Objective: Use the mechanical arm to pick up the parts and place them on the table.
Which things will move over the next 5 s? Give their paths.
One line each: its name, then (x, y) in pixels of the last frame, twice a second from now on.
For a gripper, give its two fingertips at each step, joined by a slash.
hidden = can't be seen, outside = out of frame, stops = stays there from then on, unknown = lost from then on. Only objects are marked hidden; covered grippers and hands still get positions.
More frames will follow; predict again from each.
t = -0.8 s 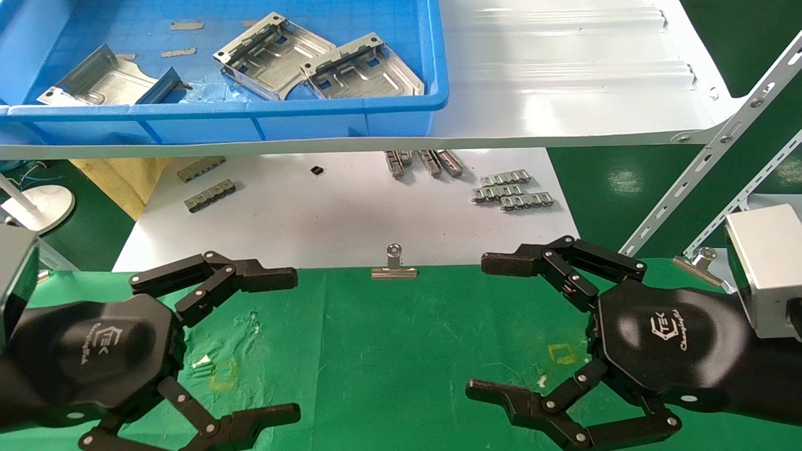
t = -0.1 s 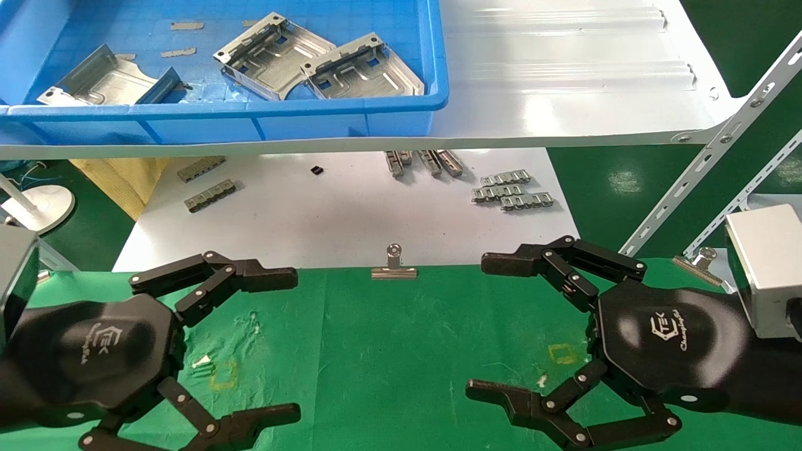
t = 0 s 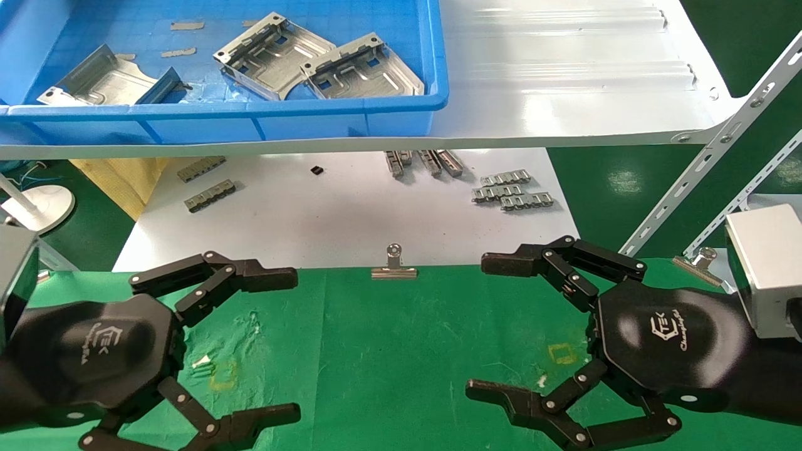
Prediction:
silver stamped metal bracket: (276, 58) (276, 58) (276, 58) (276, 58) (276, 58) (276, 58) (276, 58) (276, 58) (276, 58) (271, 45) (259, 13)
robot's left gripper: (269, 421)/(274, 309) (269, 421)/(274, 309) (269, 421)/(274, 309) (269, 421)/(274, 309) (270, 404)/(273, 295) (281, 142)/(254, 73) (263, 30)/outside (261, 54)/(221, 21) (259, 61)/(229, 33) (253, 53)/(238, 38) outside
robot's right gripper: (435, 392)/(446, 272) (433, 389)/(445, 273) (425, 373)/(435, 283) (418, 344)/(423, 305) (418, 328)/(419, 319) (418, 326)/(418, 321) (418, 326)/(418, 321) (418, 326)/(418, 321) (417, 329)/(419, 318) (418, 348)/(424, 302) (427, 376)/(437, 281)

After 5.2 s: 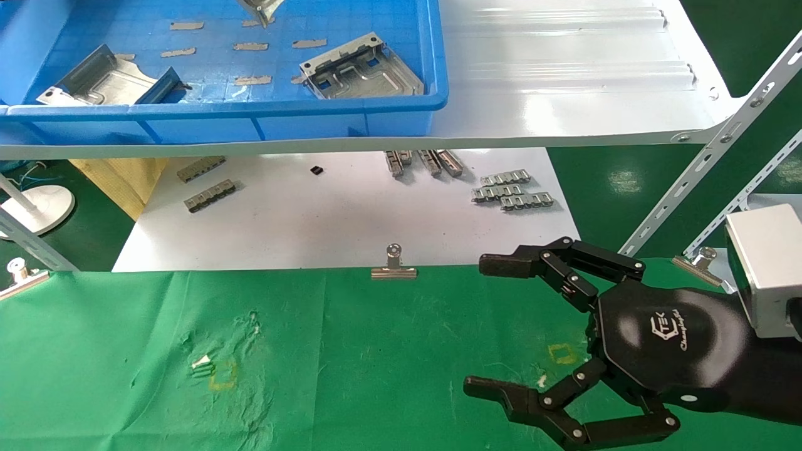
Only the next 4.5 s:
silver stamped metal bracket: (254, 0) (241, 168) (228, 335) (225, 392) (228, 376) (231, 363) stops
robot's left gripper: outside (241, 97)/(239, 86) (226, 326)/(227, 316) (221, 364)/(223, 355) (216, 345)/(218, 333) (222, 319)/(220, 292) (224, 323)/(217, 273) (242, 329)/(233, 265) (257, 337)/(250, 265) (266, 365)/(263, 278)

